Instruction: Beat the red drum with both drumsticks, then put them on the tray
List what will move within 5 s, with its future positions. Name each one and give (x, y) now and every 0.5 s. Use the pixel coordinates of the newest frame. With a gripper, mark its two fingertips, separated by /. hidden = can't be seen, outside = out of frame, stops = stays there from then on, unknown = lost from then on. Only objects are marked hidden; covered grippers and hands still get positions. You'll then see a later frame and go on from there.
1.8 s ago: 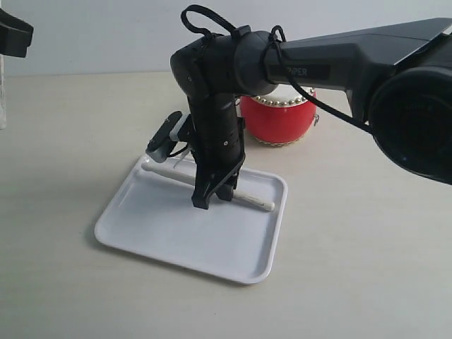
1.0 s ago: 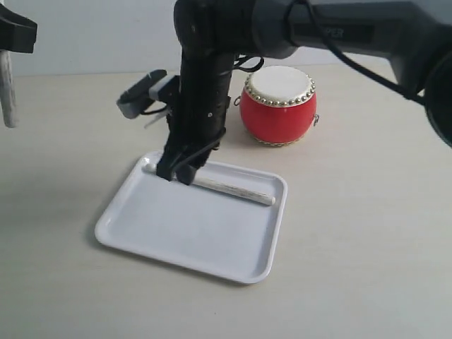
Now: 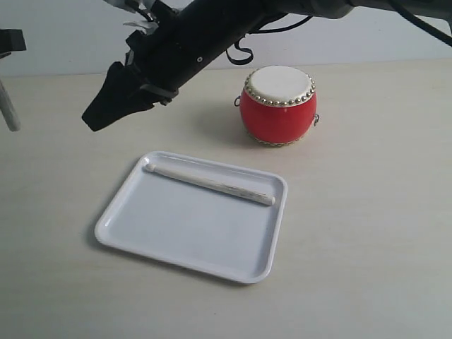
white wooden drumstick: (1, 81) (14, 61) (34, 64) (45, 71) (66, 75) (73, 76) (75, 76) (74, 78) (112, 95) (167, 129) (193, 182)
robot's left gripper: outside/(6, 45) (27, 60)/(36, 57) (55, 57)/(59, 51) (71, 60)/(72, 55) (97, 69)/(98, 64) (107, 70)/(108, 66) (108, 69)/(110, 66) (107, 72)/(111, 63) (43, 66)/(51, 45) (26, 52)/(26, 52) (26, 53)/(26, 52)
robot's right gripper: (90, 122)/(105, 115) (84, 123)/(100, 118) (87, 124)/(102, 117) (66, 101)/(82, 97) (69, 105)/(84, 99) (70, 118)/(84, 112) (68, 123)/(73, 121) (68, 124)/(73, 122) (108, 142)/(114, 139) (187, 167)/(192, 161) (226, 222)/(229, 214)

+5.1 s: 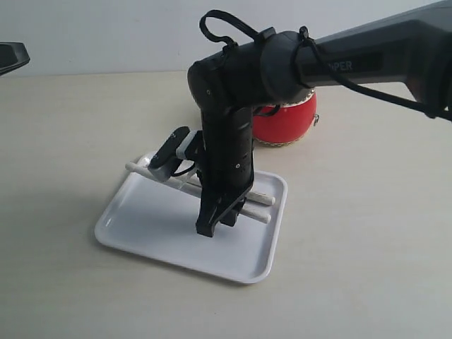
white wooden drumstick: (198, 192) (200, 207) (198, 218) (193, 224) (188, 229) (185, 232) stops
robot's left gripper: (26, 53)/(26, 52) (26, 53)/(26, 53) (26, 53)/(26, 53) (26, 53)/(26, 53) (27, 55)/(27, 55) (57, 62)/(57, 62) (122, 91)/(123, 91) (119, 89)/(119, 89) outside outside outside
robot's right gripper: (227, 224)/(231, 216) (221, 234)/(224, 226) (228, 249)/(232, 240) (219, 248)/(229, 226) (193, 157)/(194, 156) (217, 99)/(217, 98) (319, 50)/(319, 50) stops

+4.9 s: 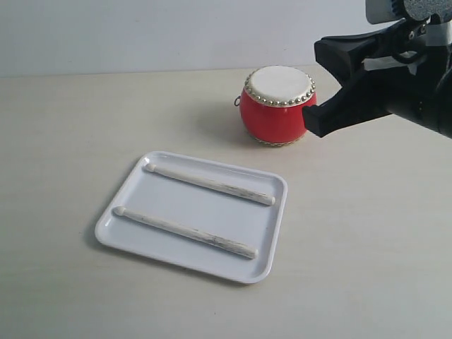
robot's right gripper: (319, 50)/(320, 50) (319, 50)/(320, 50) (319, 50)/(320, 50) (319, 50)/(320, 50) (320, 49)/(320, 49) outside outside outside outside stops

